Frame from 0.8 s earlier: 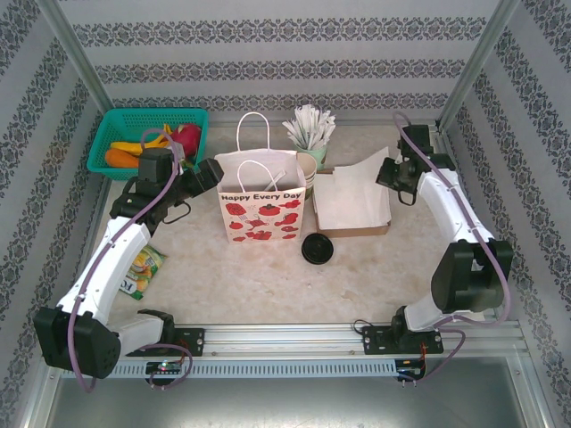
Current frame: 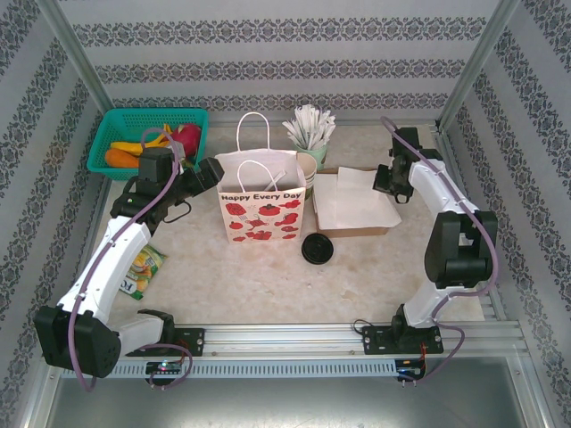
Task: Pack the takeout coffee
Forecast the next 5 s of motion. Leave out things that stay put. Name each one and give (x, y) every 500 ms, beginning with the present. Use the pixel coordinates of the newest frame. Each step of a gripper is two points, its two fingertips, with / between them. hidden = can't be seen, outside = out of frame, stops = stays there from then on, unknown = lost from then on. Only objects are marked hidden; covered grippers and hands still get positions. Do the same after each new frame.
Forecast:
white paper napkin: (367, 198) (369, 198) (369, 198) (369, 196) (351, 187) (329, 175) (307, 163) (294, 144) (284, 123) (274, 103) (278, 110)
robot's left gripper: (193, 182)/(219, 169) (193, 183)/(219, 169) (193, 183)/(219, 169) (193, 183)/(219, 169) (189, 163)/(218, 160) (281, 122)/(299, 157) (309, 126)/(312, 168) (308, 152)/(308, 157) (270, 136)/(270, 137) (259, 133)/(260, 134) (263, 134)/(263, 136)
robot's right gripper: (385, 189)/(385, 189) (390, 196)/(403, 200) (385, 193)/(404, 208) (387, 197)/(390, 200) (390, 173)/(390, 174) (347, 142)/(347, 142) (297, 141)/(297, 140) (304, 127)/(304, 126) (316, 135)/(336, 115) (279, 140)/(289, 114) (275, 129)/(276, 126)

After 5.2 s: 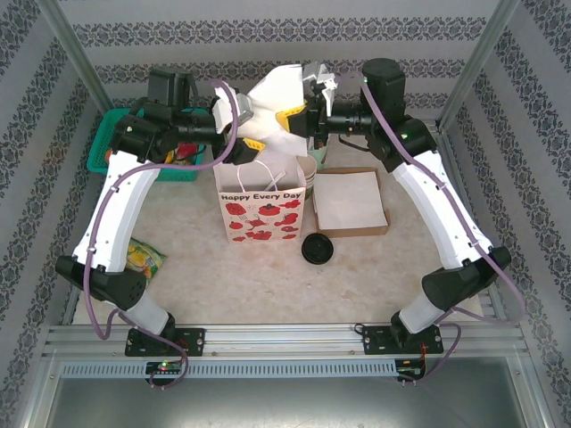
white paper napkin: (279, 112) (285, 120) (269, 156) (261, 163) (254, 172) (249, 177) stops
robot's left gripper: (257, 120)/(264, 146) (238, 142)/(256, 165) (235, 153)/(253, 176) (192, 148)/(227, 159) (198, 160)/(218, 158) (213, 169)/(225, 167) (207, 167)/(221, 165) (176, 161)/(196, 155) (123, 195)/(154, 175) (128, 221)/(156, 203) (154, 213)/(185, 207)
robot's right gripper: (279, 117)/(279, 116) (296, 122)/(297, 121) (274, 159)/(274, 158) (264, 164)/(264, 164) (257, 176)/(258, 175) (256, 192)/(257, 189) (256, 184)/(261, 172) (277, 139)/(296, 123) (376, 140)/(413, 146) (414, 194)/(443, 209) (387, 189)/(416, 197)

